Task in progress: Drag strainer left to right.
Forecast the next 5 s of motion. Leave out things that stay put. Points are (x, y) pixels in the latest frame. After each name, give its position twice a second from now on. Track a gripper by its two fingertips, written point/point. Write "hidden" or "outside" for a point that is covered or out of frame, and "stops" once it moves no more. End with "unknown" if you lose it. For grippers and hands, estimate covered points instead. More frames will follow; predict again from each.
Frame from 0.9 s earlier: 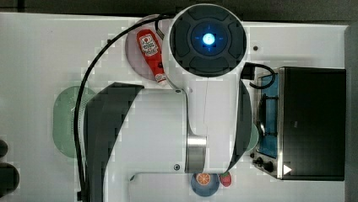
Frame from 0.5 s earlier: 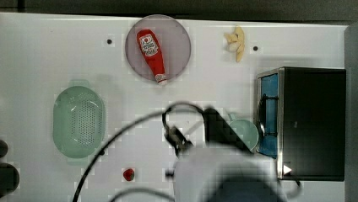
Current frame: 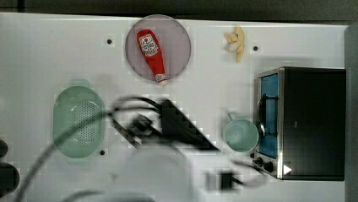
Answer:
green oval strainer: (79, 122) (79, 122) (79, 122) (79, 121) (80, 121) (85, 121) (96, 122) (106, 122) (127, 121) (147, 121) (167, 120)
gripper: (180, 161)/(148, 128) (107, 139)/(86, 116) (69, 150)/(59, 125) (75, 136)/(71, 112) (95, 131)/(95, 108) (103, 125)/(103, 102) (111, 131)/(112, 108) (123, 130)/(125, 108) (137, 133)/(138, 111) (153, 133)/(154, 111) (181, 128)/(183, 106)

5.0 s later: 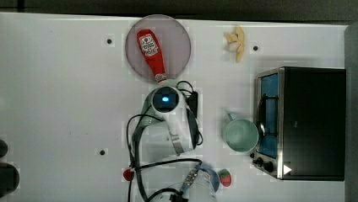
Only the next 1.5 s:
green oval strainer: (166, 120) (174, 122) (181, 124) (189, 126)
gripper: (179, 128)/(181, 106) (193, 130)/(192, 109) (202, 134)/(202, 111) (200, 132)/(194, 108)

